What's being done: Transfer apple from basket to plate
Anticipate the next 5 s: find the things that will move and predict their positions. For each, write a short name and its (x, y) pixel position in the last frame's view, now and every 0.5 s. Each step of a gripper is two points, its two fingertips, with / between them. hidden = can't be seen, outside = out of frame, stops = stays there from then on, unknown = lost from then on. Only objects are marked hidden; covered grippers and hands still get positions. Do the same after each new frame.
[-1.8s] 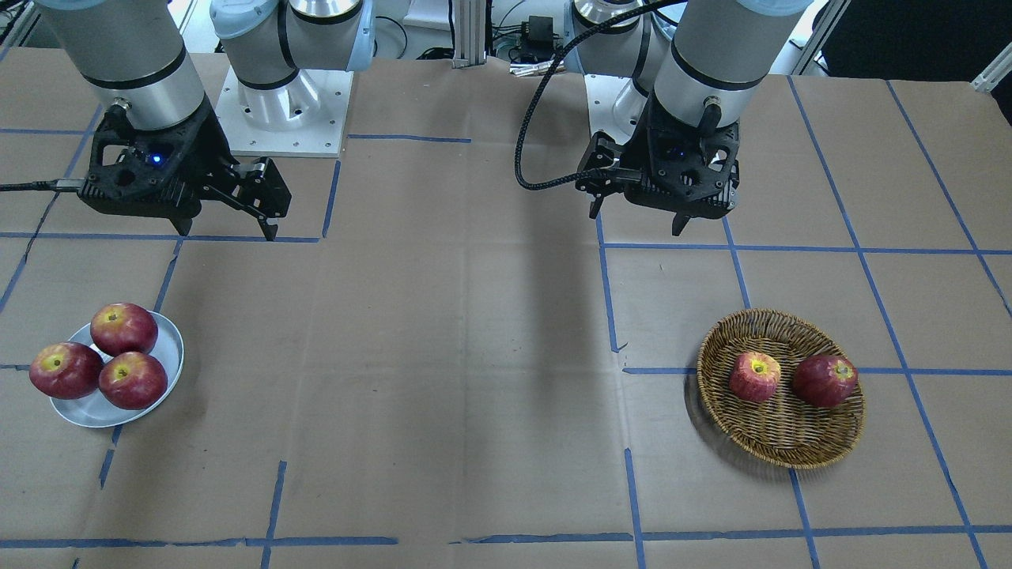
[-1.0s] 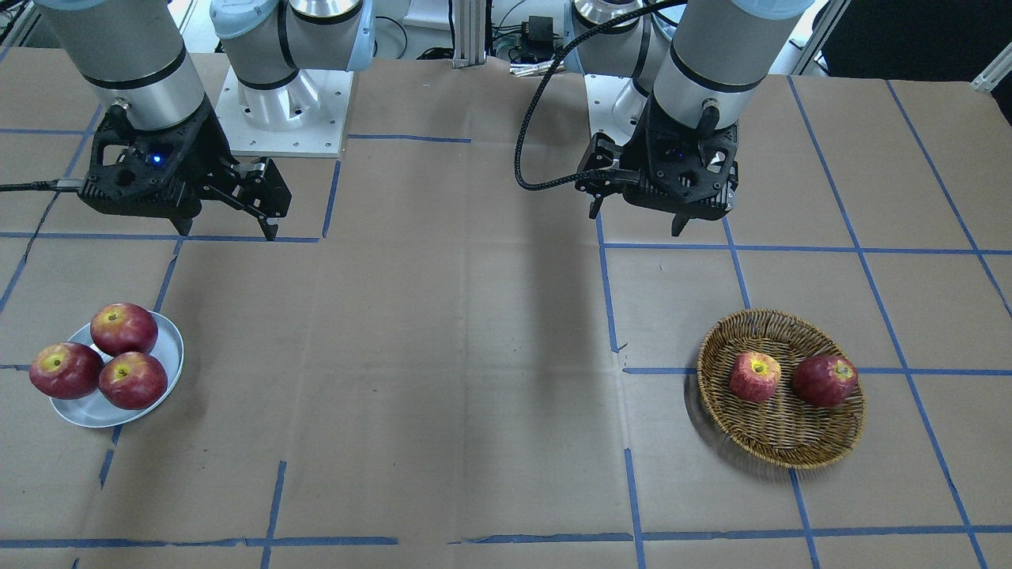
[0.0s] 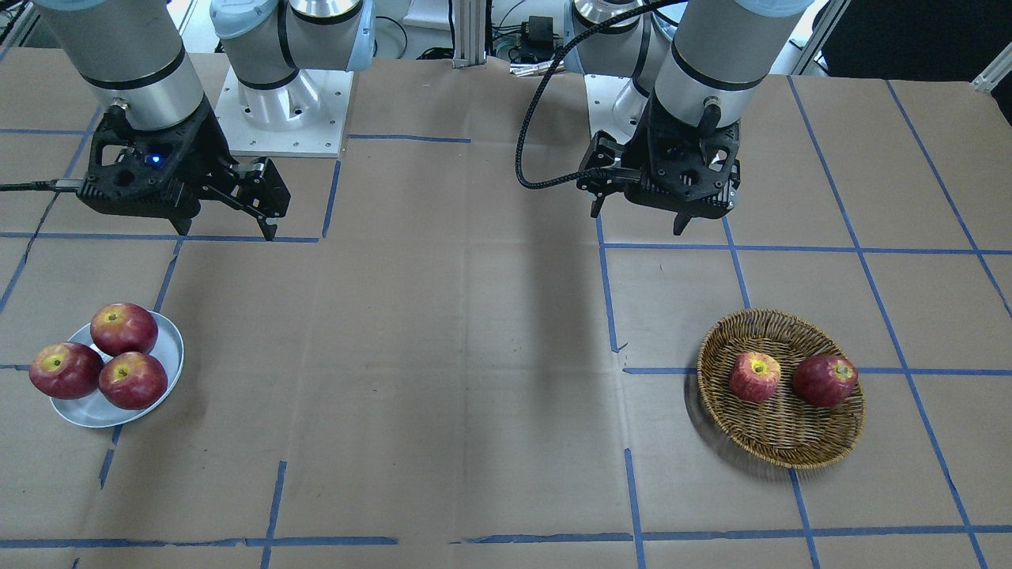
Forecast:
red-yellow apple: (756, 376) (756, 376) (756, 376) (756, 376) (756, 376) (756, 376) (756, 376) (756, 376) (743, 374) (651, 361) (559, 348)
robot's left gripper: (675, 224)/(601, 208) (694, 219)/(619, 206) (727, 262)/(654, 252) (770, 322)/(704, 297) (800, 370)/(739, 342) (794, 378)/(736, 353) (779, 387)/(726, 363) (765, 387)/(729, 371) (763, 382)/(731, 370) (674, 361)/(640, 355) (547, 351)/(514, 348)

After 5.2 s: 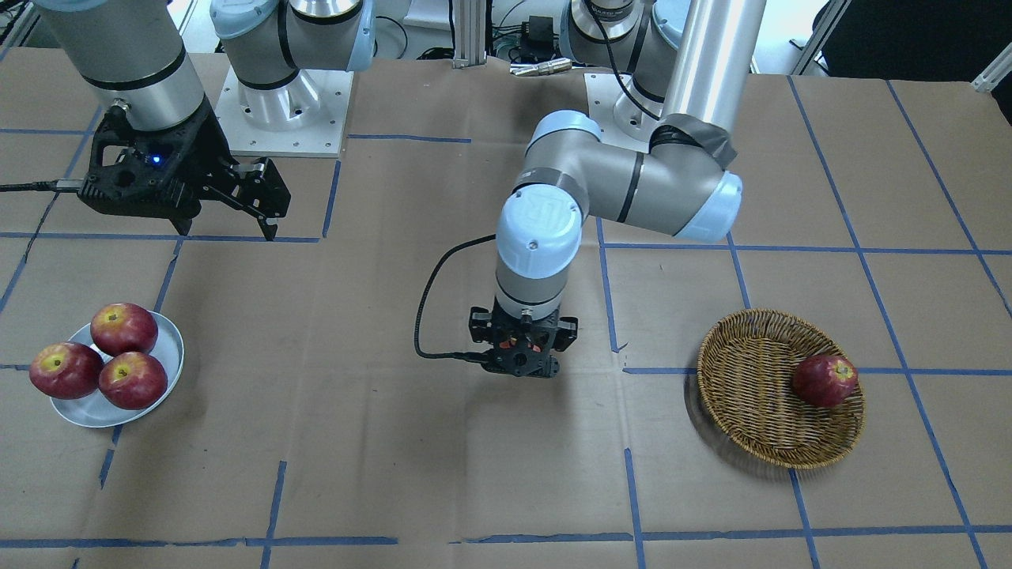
red-yellow apple: (523, 343) (470, 351) (461, 353) stops
robot's left gripper: (516, 353)/(484, 349) (482, 360)/(451, 356) (480, 358)/(449, 354) (493, 354)/(437, 347) (558, 316)/(493, 306) (694, 229)/(620, 217) (715, 172)/(641, 160) (709, 177)/(636, 165) (704, 183)/(632, 171) (693, 184)/(622, 170) (687, 184)/(616, 169)
robot's right gripper: (270, 233)/(192, 228) (270, 233)/(192, 229) (270, 233)/(192, 228) (270, 233)/(192, 228) (269, 233)/(191, 228) (272, 227)/(193, 223) (341, 240)/(265, 236) (443, 285)/(375, 282) (485, 331)/(423, 329) (483, 350)/(427, 349) (477, 357)/(436, 356)

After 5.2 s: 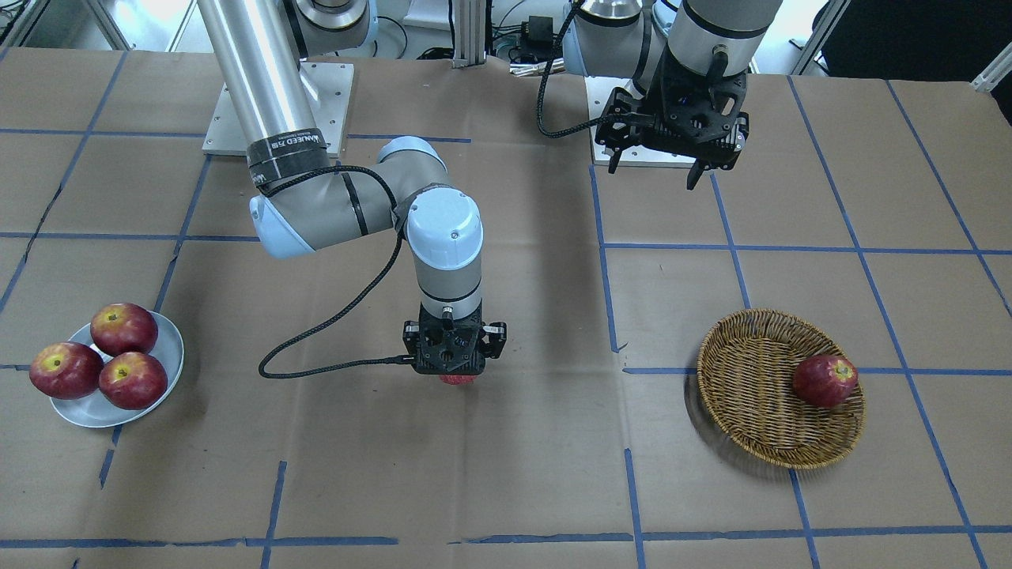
red-yellow apple: (459, 360) (332, 355) (205, 349) (148, 348) (113, 349) (78, 349) (84, 344) stops
robot's right gripper: (476, 362)/(439, 361) (429, 367)/(389, 366) (257, 349)/(212, 353) (117, 332)/(71, 342) (106, 339)/(60, 350) (109, 343)/(63, 354) (117, 339)/(46, 357) (119, 317)/(37, 335) (190, 256)/(108, 265) (268, 219)/(189, 222) (266, 217)/(187, 219)

